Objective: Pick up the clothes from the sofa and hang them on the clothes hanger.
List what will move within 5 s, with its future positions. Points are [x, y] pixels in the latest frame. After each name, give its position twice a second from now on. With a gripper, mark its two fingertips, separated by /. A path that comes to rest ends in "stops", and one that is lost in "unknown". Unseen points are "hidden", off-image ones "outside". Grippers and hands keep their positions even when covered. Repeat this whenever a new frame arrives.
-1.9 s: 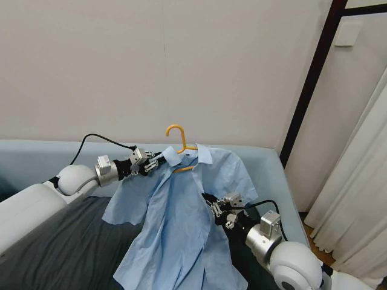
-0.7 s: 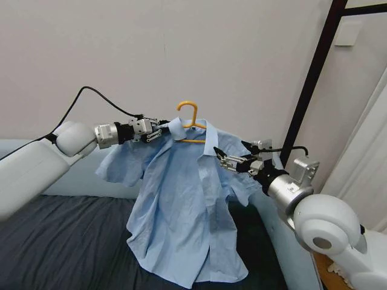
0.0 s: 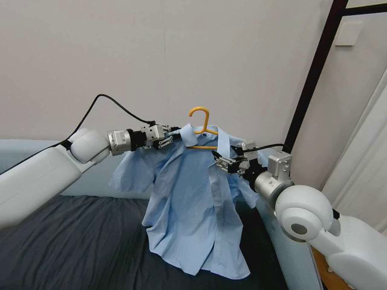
light blue shirt: [195, 196] [195, 197] [197, 193] [196, 186] [195, 180] [197, 180] [213, 189] [220, 193] [221, 194] [222, 190] [226, 185]
orange clothes hanger: [204, 135] [204, 138] [208, 131] [206, 124] [203, 119] [202, 123] [218, 139] [226, 146] [226, 147] [227, 142] [233, 133]
robot's left gripper: [184, 131]/[184, 133] [184, 134]/[184, 136] [189, 127]/[189, 129] [190, 119]/[190, 121] [182, 112]/[182, 114] [182, 119]/[182, 121] [204, 132]/[204, 134] [207, 134]/[207, 136] [207, 137]/[207, 139] [206, 132]/[207, 139] [188, 123]/[194, 146]
robot's right gripper: [231, 149]/[215, 153] [222, 153]/[219, 154] [215, 138]/[215, 138] [212, 142]/[212, 142] [224, 145]/[212, 150] [258, 131]/[235, 146] [262, 143]/[244, 165] [257, 153]/[247, 165] [252, 159]/[251, 161] [250, 160]/[249, 161] [253, 154]/[252, 155]

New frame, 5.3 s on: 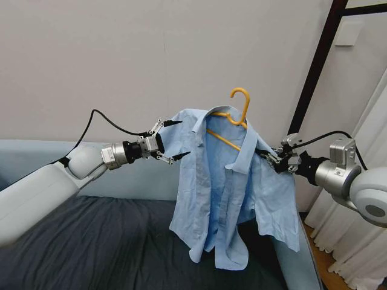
light blue shirt: [228, 182] [236, 185] [239, 183] [240, 184] [246, 184] [249, 181] [254, 179] [278, 175] [322, 175] [344, 173] [354, 175]
orange clothes hanger: [236, 128] [242, 128] [245, 123] [245, 123] [249, 124] [255, 120] [262, 117] [291, 109] [352, 103] hidden hidden
robot's left gripper: [180, 124]/[188, 152] [173, 132]/[193, 150] [196, 122]/[219, 136] [206, 127]/[217, 133] [220, 131]/[220, 131] [219, 129]/[219, 129] [195, 135]/[205, 140] [143, 177]/[167, 183] [116, 217]/[143, 216] [116, 228]/[143, 228] [116, 227]/[144, 228]
robot's right gripper: [258, 150]/[256, 151] [260, 155]/[259, 155] [262, 151]/[261, 151] [262, 153]/[261, 153] [265, 155]/[265, 155] [271, 149]/[271, 149] [276, 147]/[275, 147] [305, 137]/[304, 137] [372, 132]/[372, 132] outside outside

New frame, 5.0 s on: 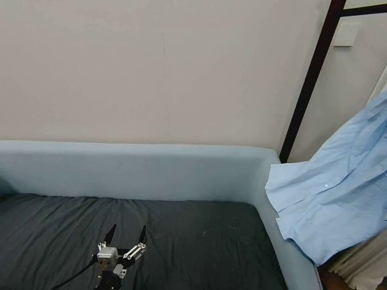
light blue shirt: [354, 175] [339, 161] [334, 118] [334, 103] [330, 105] [326, 107] [322, 109] [319, 109] [315, 114] [314, 112] [317, 112]
orange clothes hanger: hidden [371, 97] [357, 58] [357, 33] [355, 34] [352, 35] [350, 36] [348, 35] [344, 42] [342, 47] [342, 48]
robot's right gripper: outside [383, 121]/[382, 121] [369, 84]/[368, 84] [368, 60]/[368, 61] [354, 55]/[353, 55] [340, 50]/[340, 50] [349, 61]/[348, 61] [345, 61]/[344, 61] [345, 57]/[329, 57] [305, 71]/[279, 74] [269, 150]/[247, 154]

